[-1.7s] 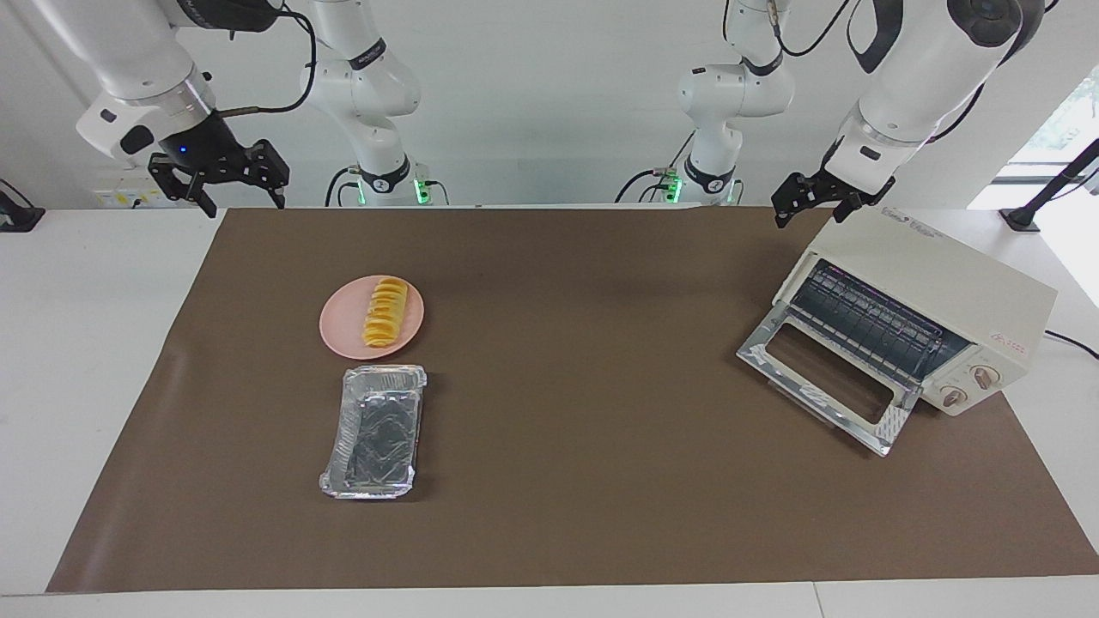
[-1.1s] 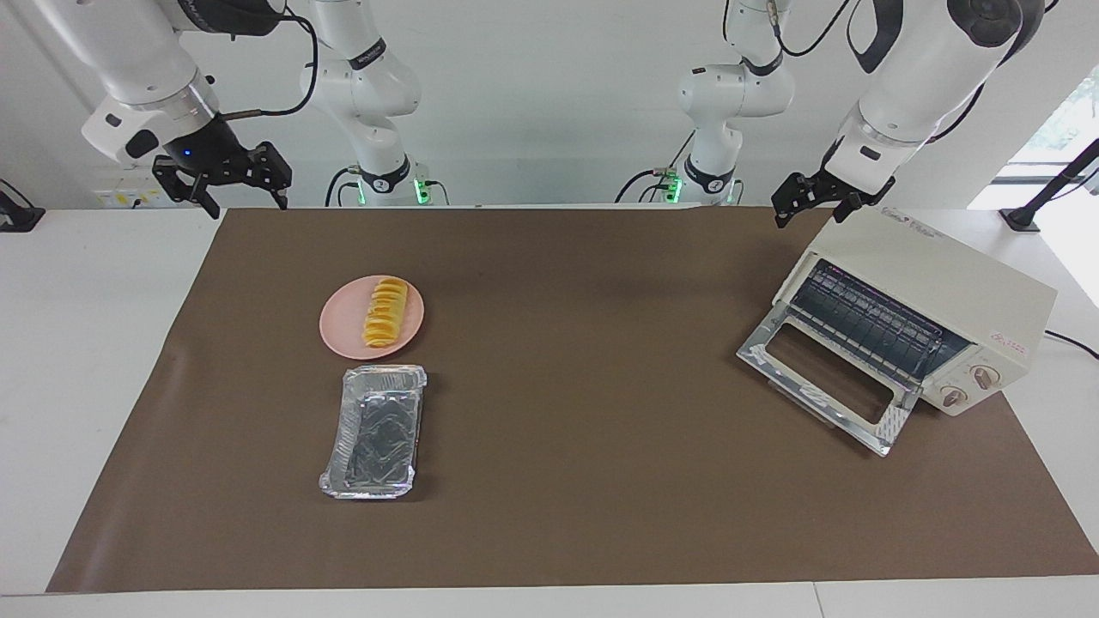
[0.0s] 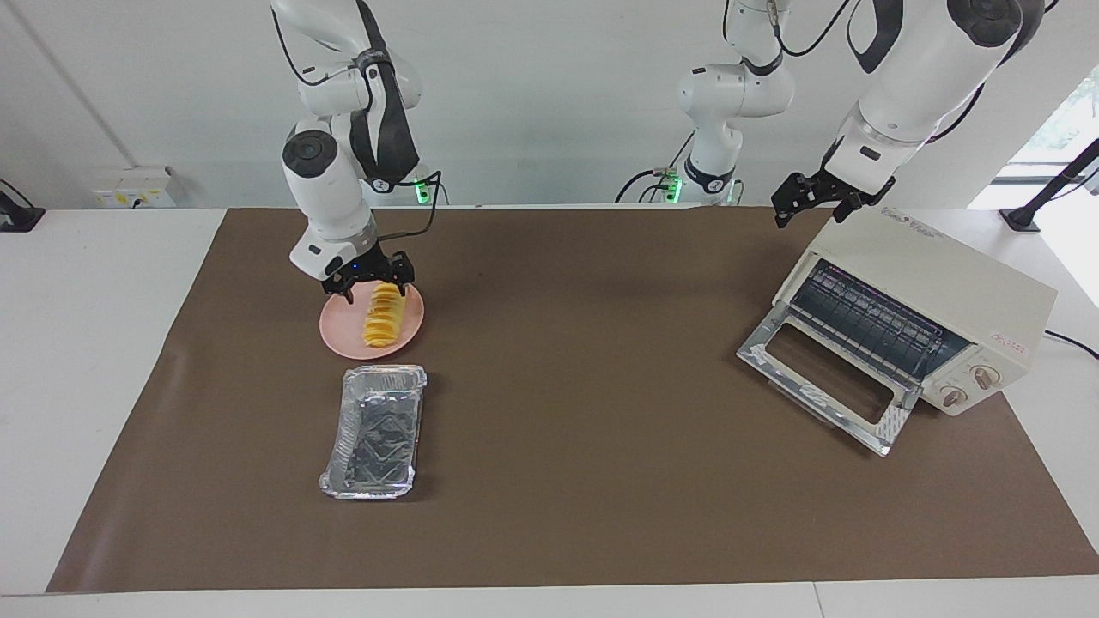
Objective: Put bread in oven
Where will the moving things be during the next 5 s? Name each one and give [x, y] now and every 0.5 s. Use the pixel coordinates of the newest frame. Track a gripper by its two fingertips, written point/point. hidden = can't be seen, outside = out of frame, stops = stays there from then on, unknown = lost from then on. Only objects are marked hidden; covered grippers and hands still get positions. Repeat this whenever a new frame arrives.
yellow ridged bread: [386, 312] [386, 312] [387, 312] [391, 311] [380, 306] [365, 307] [356, 380] [371, 435] [384, 441] stops
robot's right gripper: [352, 300]/[400, 293] [362, 327]/[408, 320] [366, 331]/[409, 323] [380, 331]/[396, 329] [382, 324]/[389, 322] [354, 327]/[362, 325] [344, 406]/[352, 404] [360, 455]/[368, 454] [370, 463]/[383, 461] [328, 460]/[383, 454] [298, 461]/[352, 451]

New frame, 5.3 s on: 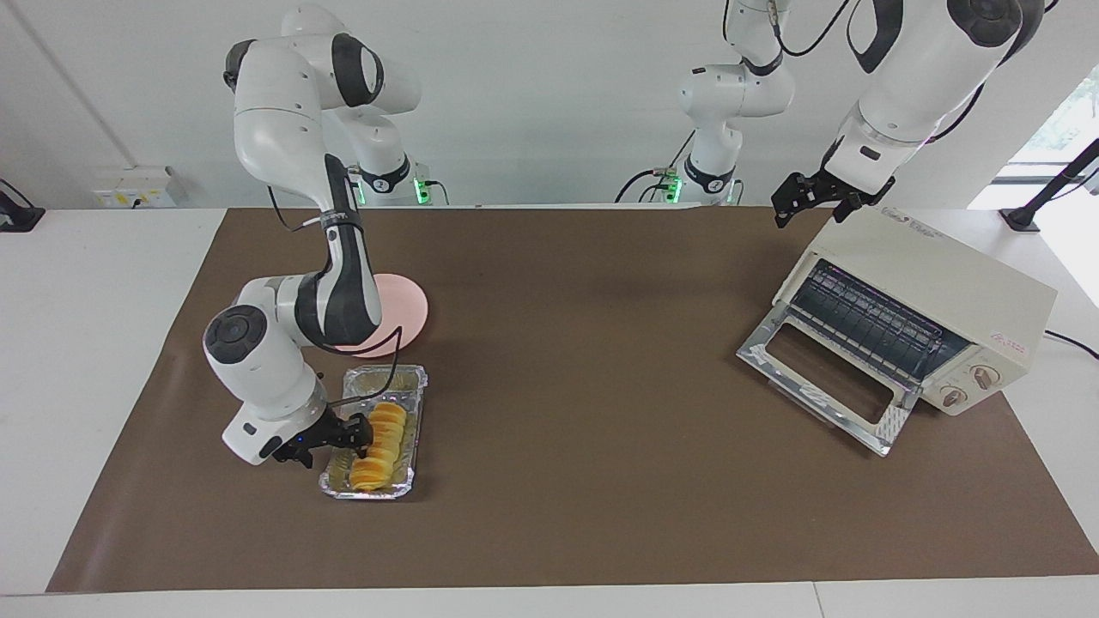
yellow ridged bread: [379, 445] [368, 444] [378, 438] [415, 416] [485, 391] [562, 376] [581, 374] [591, 373] stops
aluminium foil tray: [376, 431] [376, 431] [377, 426] [414, 404] [486, 379] [566, 362] [584, 361] [594, 359] stops
robot's left gripper: [783, 223]/[837, 218] [783, 223]/[837, 218] [783, 223]/[837, 218] [783, 223]/[837, 218] [783, 223]/[837, 218] [783, 223]/[837, 218] [783, 223]/[837, 218] [783, 223]/[837, 218] [782, 223]/[836, 218] [716, 230]/[772, 232] [587, 308]/[640, 308]
robot's right gripper: [309, 463]/[359, 454] [337, 458]/[346, 456] [341, 457]/[342, 457] [348, 432]/[350, 432] [454, 401]/[455, 401] [533, 386]/[534, 386] [556, 387]/[557, 387] [549, 383]/[561, 382] [483, 381]/[532, 385] [376, 390]/[430, 390] [277, 357]/[334, 349]

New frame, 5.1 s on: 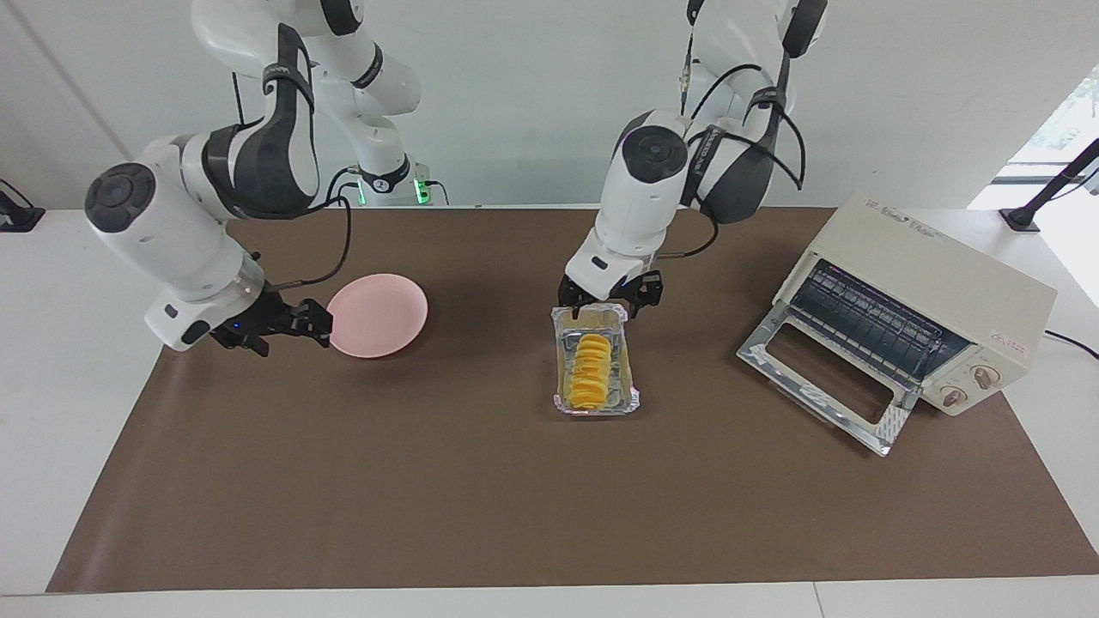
yellow ridged bread: [591, 373] [591, 373] [591, 373] [591, 373] [594, 372] [679, 359] [866, 364] [893, 356] [886, 336] [878, 330] [874, 328]
aluminium foil tray: [594, 359] [594, 359] [594, 359] [594, 359] [599, 358] [684, 349] [864, 357] [891, 351] [883, 331] [877, 325] [876, 323]
robot's left gripper: [578, 316]/[631, 315] [536, 343]/[585, 337] [539, 354]/[568, 349] [543, 358]/[568, 354] [558, 356]/[559, 356] [631, 347]/[632, 347] [825, 369]/[826, 369] [854, 366]/[855, 365] [844, 339]/[845, 339] [843, 329]/[844, 328] [841, 330]/[841, 329]
robot's right gripper: [268, 351]/[325, 343] [225, 283]/[289, 273] [217, 237]/[282, 228] [224, 218]/[288, 213] stops

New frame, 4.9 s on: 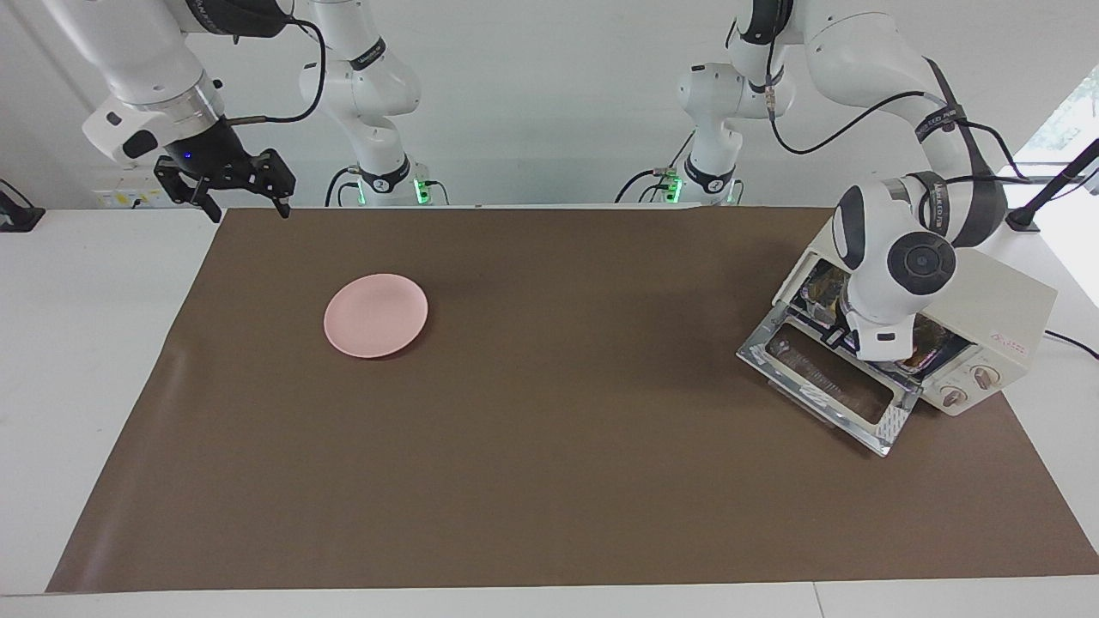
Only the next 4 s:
robot's left gripper: [840, 330]/[841, 329] [842, 333]/[851, 322] [829, 354]/[865, 319] [844, 334]/[891, 307] [827, 238]/[883, 226] [815, 196]/[871, 192] [806, 207]/[863, 204] [799, 215]/[855, 212] [795, 218]/[850, 216]

